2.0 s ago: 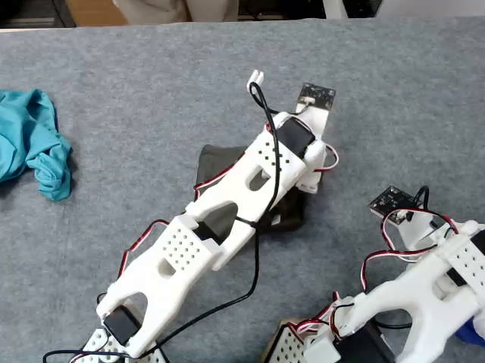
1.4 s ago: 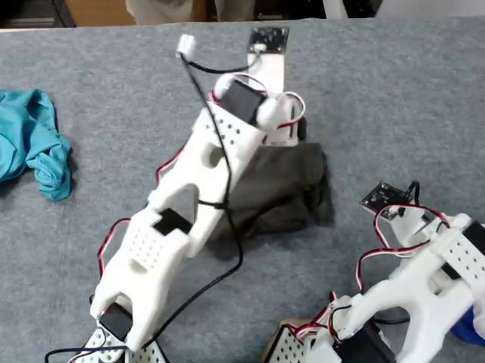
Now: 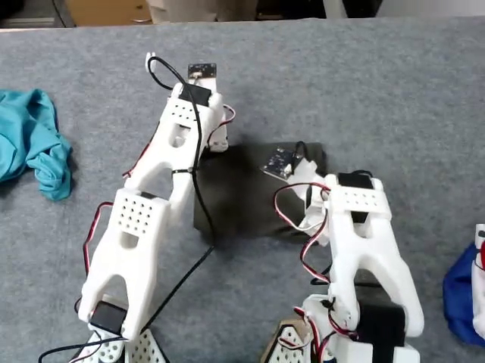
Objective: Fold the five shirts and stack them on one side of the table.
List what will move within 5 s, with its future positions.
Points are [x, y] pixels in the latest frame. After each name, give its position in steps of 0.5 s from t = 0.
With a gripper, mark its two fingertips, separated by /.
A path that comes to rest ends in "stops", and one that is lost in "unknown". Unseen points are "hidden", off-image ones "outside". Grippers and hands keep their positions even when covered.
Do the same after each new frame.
dark olive shirt: [260, 191] [258, 189] [258, 188] [258, 188] [258, 188] [258, 188] [258, 187] [263, 180] [273, 168] stops
left gripper: [207, 157]/[214, 158] [197, 145]/[209, 146] [185, 135]/[206, 136] [144, 139]/[166, 142] [114, 152]/[135, 154] [114, 160]/[136, 161] [114, 166]/[136, 166] [114, 166]/[136, 166] [113, 166]/[135, 166] [111, 167]/[133, 166] [108, 167]/[130, 166]
right gripper: [304, 216]/[314, 209] [313, 213]/[324, 207] [315, 214]/[329, 209] [289, 226]/[305, 230] [274, 220]/[292, 230] [280, 210]/[298, 221] [286, 205]/[297, 212] [298, 188]/[304, 192] [312, 161]/[319, 163] [313, 151]/[322, 154] [305, 153]/[318, 158]

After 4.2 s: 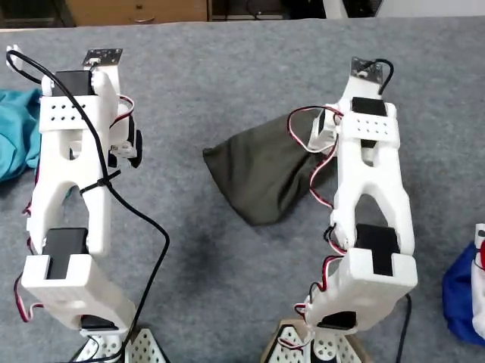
dark olive shirt: [277, 163] [276, 165] [275, 166] [274, 168] [274, 167] [303, 163] [394, 179] [455, 221] hidden hidden hidden
left gripper: [113, 166]/[135, 166] [110, 167]/[132, 166] [107, 167]/[129, 166] [104, 167]/[126, 166] [87, 168]/[109, 167] [86, 168]/[108, 168] [86, 168]/[108, 168] [86, 168]/[108, 168] [84, 168]/[106, 167] stops
right gripper: [318, 150]/[325, 152] [310, 152]/[321, 156] [302, 153]/[316, 160] [295, 155]/[311, 164] [300, 155]/[309, 159] [332, 148]/[338, 151] [426, 143]/[431, 147] outside outside outside outside

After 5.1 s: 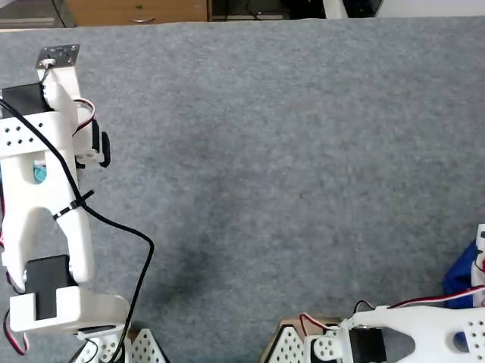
teal shirt: [30, 141] [30, 141] [30, 141] [30, 141] [30, 141] [30, 138] [64, 129] [138, 181] [167, 210] stops
left gripper: [82, 167]/[105, 166] [82, 167]/[105, 166] [21, 158]/[43, 151] outside outside [0, 131]/[5, 128] [67, 108]/[73, 106] [163, 202]/[170, 199] [127, 198]/[136, 186] [65, 244]/[76, 236] [59, 259]/[70, 254]
right gripper: outside outside outside [394, 153]/[408, 157] [346, 184]/[361, 185] [343, 191]/[358, 191] [339, 213]/[354, 213] [335, 215]/[350, 214] [312, 225]/[327, 219] [293, 228]/[308, 220] [276, 234]/[293, 225]

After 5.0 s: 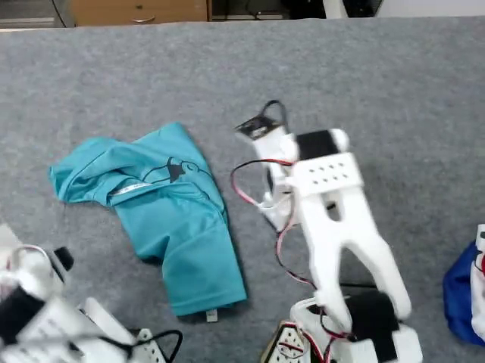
teal shirt: [167, 210] [167, 210] [167, 210] [167, 210] [167, 210] [167, 210] [167, 210] [170, 202] [192, 163] [245, 164] [275, 175]
left gripper: [59, 259]/[70, 254] [39, 263]/[47, 252] [29, 268]/[38, 255] [24, 270]/[33, 256] [27, 271]/[37, 259] [24, 270]/[33, 257] [17, 266]/[23, 253] [17, 264]/[23, 251] [21, 255]/[29, 241] [33, 240]/[42, 223] [37, 228]/[47, 210]
right gripper: [276, 234]/[293, 225] [228, 236]/[245, 231] [195, 237]/[212, 233] [192, 245]/[209, 240] [192, 245]/[209, 240] [192, 245]/[209, 240] [182, 244]/[191, 240] [191, 227]/[196, 223] [223, 154]/[229, 150] [275, 147]/[288, 140] [256, 172]/[273, 161]

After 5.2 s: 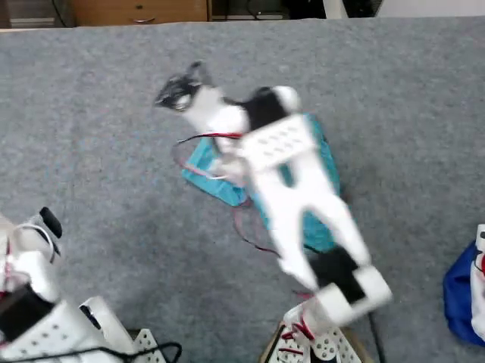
teal shirt: [275, 175] [275, 175] [273, 175] [252, 159] [287, 142] [336, 168] [344, 185] [343, 186] [343, 186] [330, 178] [297, 158]
left gripper: [34, 225]/[45, 208] [8, 240]/[17, 228] [7, 249]/[16, 238] [6, 250]/[15, 239] [27, 228]/[39, 212] [89, 188]/[118, 179] [186, 180]/[217, 180] [262, 183]/[285, 183] [279, 175]/[296, 175] [262, 160]/[270, 160] [217, 115]/[228, 113]
right gripper: [226, 178]/[242, 166] [185, 179]/[201, 168] [182, 166]/[190, 161] [174, 99]/[181, 95] [298, 30]/[311, 26] [396, 68]/[407, 69] [405, 103]/[417, 107] [429, 106]/[445, 113] [468, 113]/[481, 123] [458, 111]/[472, 121] [434, 106]/[450, 114]

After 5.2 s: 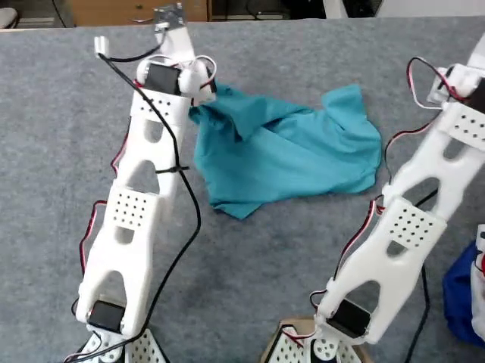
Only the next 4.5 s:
teal shirt: [284, 150] [280, 150] [280, 150] [278, 150] [274, 149] [269, 148] [266, 156] stops
left gripper: [199, 98]/[211, 94] [205, 102]/[227, 92] [236, 134]/[253, 127] [234, 130]/[245, 127] [229, 111]/[238, 108] [225, 91]/[232, 89] [221, 111]/[228, 110] [219, 120]/[226, 120] [218, 120]/[226, 120] [203, 111]/[211, 110]
right gripper: [424, 104]/[441, 111] [403, 103]/[420, 109] [402, 104]/[418, 110] [386, 104]/[404, 110] [349, 106]/[366, 110] [311, 108]/[329, 110] [278, 126]/[296, 126] [279, 129]/[296, 129] [283, 128]/[294, 128] [288, 119]/[294, 119]

